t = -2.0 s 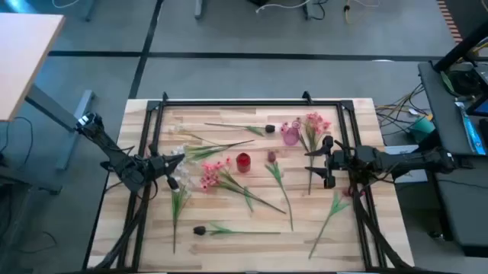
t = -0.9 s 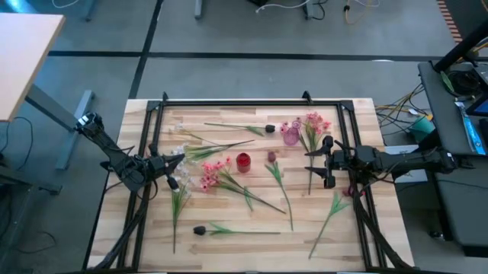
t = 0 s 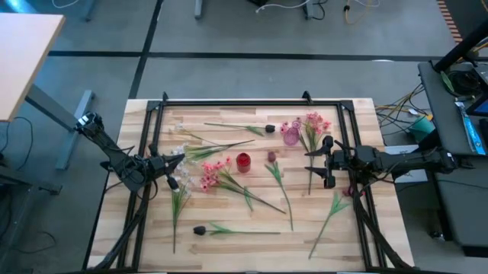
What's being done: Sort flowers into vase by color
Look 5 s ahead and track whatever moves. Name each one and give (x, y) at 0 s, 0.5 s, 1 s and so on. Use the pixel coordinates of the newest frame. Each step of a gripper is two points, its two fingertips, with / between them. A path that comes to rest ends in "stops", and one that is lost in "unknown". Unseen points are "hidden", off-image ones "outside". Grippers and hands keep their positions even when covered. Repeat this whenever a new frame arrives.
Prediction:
robot's left gripper: (185, 155)/(185, 155) (185, 154)/(185, 154) (187, 158)/(187, 158) (193, 172)/(193, 172) (204, 185)/(204, 185) (212, 184)/(212, 184) (203, 183)/(203, 183) (200, 180)/(200, 180) stops
robot's right gripper: (304, 168)/(303, 156) (304, 166)/(304, 155) (306, 161)/(303, 157) (312, 158)/(308, 152) (314, 157)/(311, 147) (296, 158)/(296, 149) (279, 174)/(282, 165) (255, 194)/(259, 181) (237, 196)/(241, 183) (236, 193)/(240, 182) (238, 192)/(239, 190)

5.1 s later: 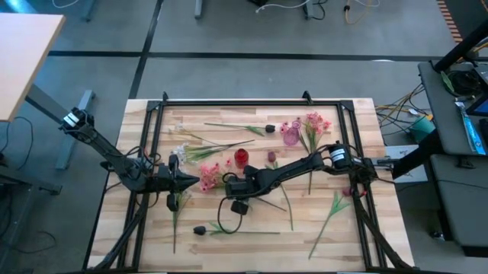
pink flower bunch: (226, 181) (219, 182) (228, 137) (247, 109) (247, 107) (242, 110) (237, 117) (231, 125) (228, 125) stops
robot's left gripper: (200, 180)/(200, 180) (200, 179)/(200, 179) (199, 179)/(199, 179) (198, 176)/(198, 176) (198, 176)/(198, 176) (198, 176)/(198, 176) (198, 176)/(198, 176) (198, 175)/(198, 175) (199, 178)/(199, 178) (199, 189)/(199, 189) (189, 180)/(189, 180)
robot's right gripper: (238, 192)/(238, 191) (233, 190)/(233, 190) (232, 154)/(232, 154) (247, 125)/(247, 124) (244, 123)/(244, 122) (240, 127)/(241, 126) (234, 138)/(238, 130) (250, 156)/(257, 144) (281, 179)/(287, 169) (293, 208)/(299, 199) (314, 198)/(323, 190)

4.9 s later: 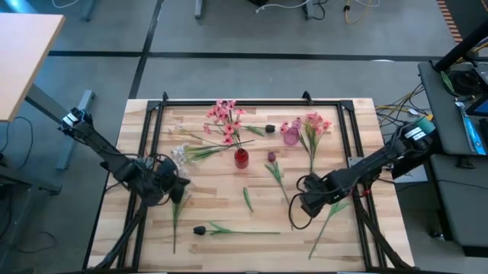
pink flower bunch: (311, 136) (311, 136) (311, 136) (310, 136) (307, 137) (313, 116) (303, 97) (296, 109) (284, 117) (266, 116) (254, 121)
robot's left gripper: (189, 181)/(189, 181) (191, 181)/(191, 181) (193, 184)/(193, 184) (193, 183)/(193, 183) (193, 183)/(193, 183) (194, 183)/(194, 183) (198, 185)/(198, 185) (205, 200)/(205, 200) (206, 197)/(206, 197) stops
robot's right gripper: (315, 203)/(323, 195) (315, 164)/(324, 159) (308, 159)/(319, 156) (307, 160)/(315, 158) (313, 160)/(313, 160) (321, 141)/(321, 141) (309, 126)/(309, 126) (282, 145)/(282, 144) (272, 140)/(272, 139) (252, 134)/(252, 134) (249, 135)/(249, 135)

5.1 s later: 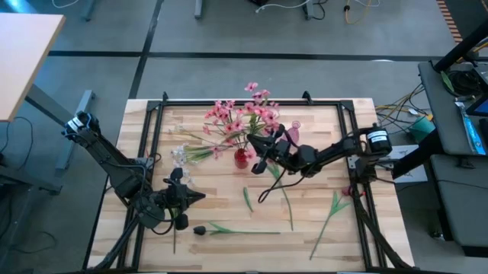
pink flower bunch: (253, 122) (244, 124) (241, 129) (245, 147) (251, 149) stops
purple tulip: (278, 179) (278, 179) (278, 179) (278, 179) (278, 179) (278, 179) (278, 179) (281, 183) (285, 189) (289, 194) (274, 221)
robot's left gripper: (205, 195)/(205, 195) (205, 195)/(205, 195) (205, 195)/(205, 195) (205, 195)/(205, 195) (205, 195)/(205, 195) (205, 195)/(205, 195) (205, 195)/(205, 195) (211, 205)/(211, 205) (220, 232)/(220, 232) (225, 229)/(225, 229) (226, 225)/(226, 226)
robot's right gripper: (248, 135)/(248, 135) (245, 137)/(245, 137) (243, 139)/(245, 137) (241, 148)/(248, 138) (254, 151)/(264, 138) (268, 161)/(277, 149) (279, 186)/(290, 177) (279, 184)/(290, 174) (278, 183)/(282, 179) (288, 189)/(288, 188) (276, 226)/(276, 226)

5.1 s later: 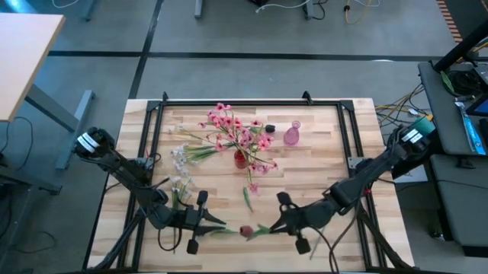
purple tulip: (268, 230) (281, 214) (313, 116) (311, 103) (310, 89) (305, 91) (303, 99) (306, 102) (309, 106) (312, 109) (312, 109)
robot's left gripper: (226, 225)/(226, 228) (227, 219)/(226, 228) (226, 213)/(225, 222) (224, 209)/(224, 218) (224, 209)/(224, 218) (224, 209)/(224, 218) (224, 209)/(224, 218) (217, 197)/(218, 205) (194, 198)/(198, 203) (176, 207)/(185, 214) (173, 203)/(184, 209)
robot's right gripper: (269, 232)/(269, 232) (274, 210)/(274, 210) (306, 121)/(306, 121) (312, 94)/(312, 94) (307, 93)/(307, 93) (303, 96)/(303, 96) (300, 98)/(305, 96) (301, 106)/(315, 103) (304, 119)/(322, 114) (300, 130)/(318, 123) (300, 135)/(317, 126)

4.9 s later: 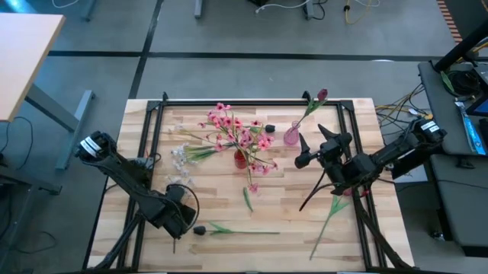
white flower bunch: (178, 199) (178, 199) (181, 200) (193, 181) (201, 201) (209, 175) (216, 161) (222, 154) (227, 147) (229, 145) (230, 142)
robot's left gripper: (171, 202)/(183, 208) (175, 205)/(183, 209) (177, 207)/(177, 207) (197, 191)/(197, 191) (204, 196)/(204, 196) (224, 177)/(224, 177) (227, 161)/(227, 161) (234, 149)/(234, 149) (236, 147)/(236, 147) (237, 145)/(237, 145) (238, 143)/(238, 143)
robot's right gripper: (300, 134)/(317, 126) (300, 136)/(317, 127) (300, 139)/(316, 130) (300, 139)/(316, 130) (300, 139)/(316, 130) (300, 139)/(316, 130) (297, 142)/(313, 133) (280, 172)/(288, 156) stops

